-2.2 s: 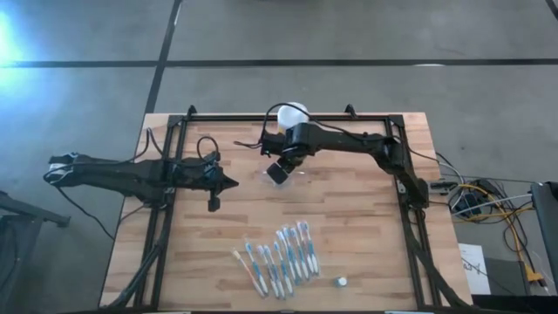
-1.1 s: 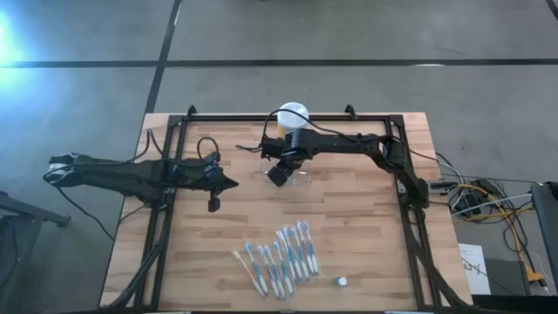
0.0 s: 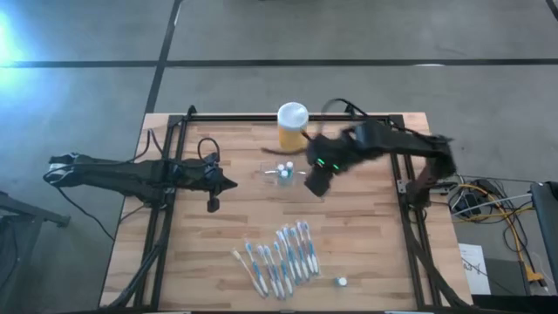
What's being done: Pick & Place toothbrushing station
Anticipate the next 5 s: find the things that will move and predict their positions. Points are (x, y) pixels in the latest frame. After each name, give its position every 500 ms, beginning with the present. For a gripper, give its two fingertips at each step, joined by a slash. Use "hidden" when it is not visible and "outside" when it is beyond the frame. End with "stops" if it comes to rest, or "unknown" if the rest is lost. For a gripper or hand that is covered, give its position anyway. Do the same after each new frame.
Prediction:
robot's right gripper: (317, 175)/(323, 168) (343, 238)/(347, 232) (336, 271)/(340, 266) (326, 291)/(338, 279) (336, 289)/(348, 277) stops

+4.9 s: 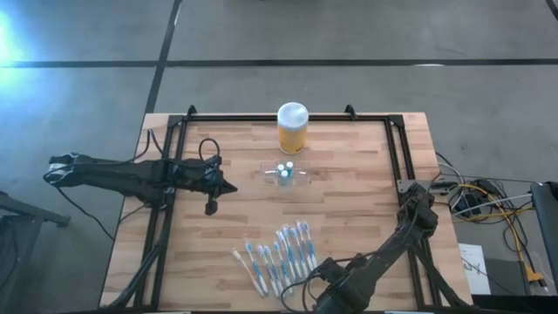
robot's right gripper: (339, 288)/(349, 277) (344, 282)/(348, 278) (336, 278)/(340, 274) (304, 204)/(308, 200) (296, 176)/(300, 173) (295, 170)/(299, 167) (294, 168)/(297, 166) (294, 169)/(298, 166) (295, 170)/(299, 168) (293, 170)/(300, 165) (299, 170)/(304, 166)

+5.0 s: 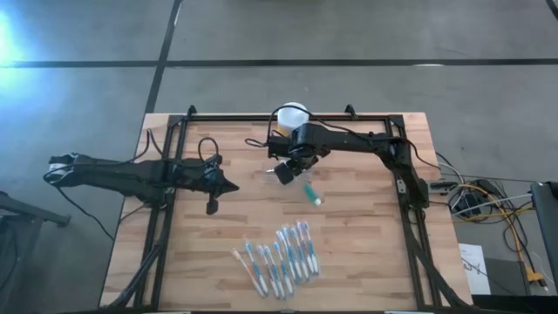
robot's left gripper: (238, 188)/(238, 188) (238, 188)/(237, 189) (238, 188)/(238, 189) (241, 187)/(241, 188) (278, 203)/(277, 205) (310, 209)/(304, 220) (316, 201)/(306, 214) (318, 195)/(308, 209) (317, 191)/(306, 204) (314, 195)/(303, 206) (309, 199)/(305, 203)
robot's right gripper: (299, 170)/(304, 166) (300, 182)/(300, 182) (309, 187)/(309, 187) (326, 186)/(326, 186) (330, 187)/(330, 187) (335, 185)/(335, 185) stops

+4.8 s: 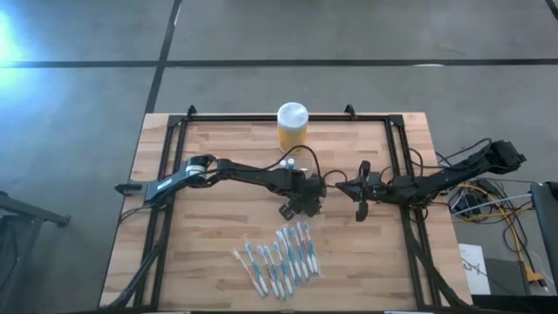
small teal bottle with white cap: hidden hidden hidden (279, 191) (261, 184) stops
robot's left gripper: (310, 198)/(303, 205) (309, 199)/(306, 202) (308, 199)/(305, 202) (274, 186)/(273, 189) (259, 185)/(259, 188) (259, 186)/(259, 189) (260, 185)/(260, 189) (260, 184)/(260, 187) (260, 184)/(260, 187) (260, 183)/(260, 187) (259, 178)/(260, 186)
robot's right gripper: (335, 185)/(335, 185) (335, 185)/(335, 185) (335, 185)/(335, 185) (332, 186)/(332, 186) (303, 189)/(304, 187) (281, 192)/(284, 179) (272, 191)/(274, 175) (268, 192)/(268, 177) (264, 189)/(264, 177) (263, 187)/(263, 181) (264, 185)/(264, 180)

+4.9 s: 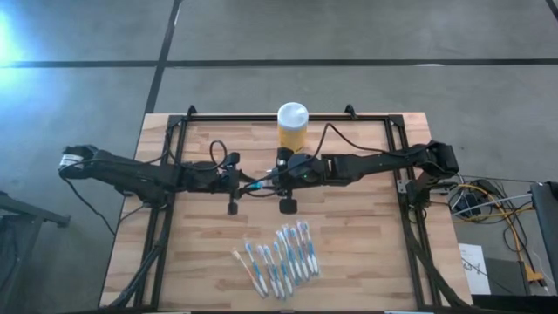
small teal bottle with white cap: (257, 186) hidden hidden hidden (289, 163) (286, 163) (285, 162) (287, 163) (285, 162) (289, 162) (292, 166)
robot's left gripper: (260, 182)/(260, 187) (258, 176)/(259, 187) (255, 182)/(254, 192) (254, 183)/(254, 193) (254, 185)/(253, 194) stops
robot's right gripper: (263, 186)/(263, 181) (279, 185)/(279, 179) (296, 165)/(296, 160) (294, 164)/(294, 160) (289, 164)/(289, 159) (286, 163)/(286, 158) (287, 160)/(287, 156) (288, 162)/(287, 158) (285, 163)/(285, 159) (290, 161)/(290, 156) (293, 170)/(292, 165)

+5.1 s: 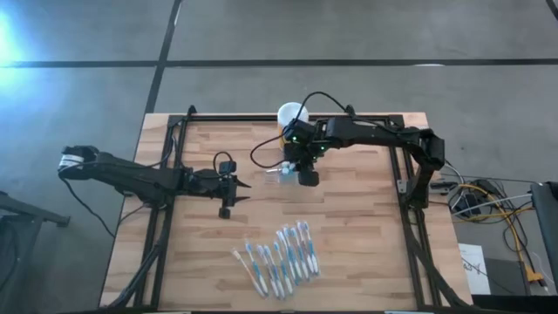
robot's left gripper: (251, 187)/(250, 197) (251, 188)/(250, 197) (250, 188)/(250, 197) (250, 188)/(250, 197) (251, 188)/(250, 197) (248, 190)/(248, 199) (247, 183)/(247, 183) (250, 181)/(250, 181) (254, 180)/(254, 180) (255, 177)/(256, 178) (256, 176)/(256, 176)
robot's right gripper: (292, 170)/(292, 166) (291, 168)/(290, 163) (292, 171)/(291, 167) (292, 174)/(291, 169) (295, 163)/(294, 153) (304, 162)/(305, 162) (333, 166)/(333, 166) (336, 172)/(336, 172) (332, 172)/(333, 172) (323, 176)/(323, 175) (321, 173)/(321, 173)

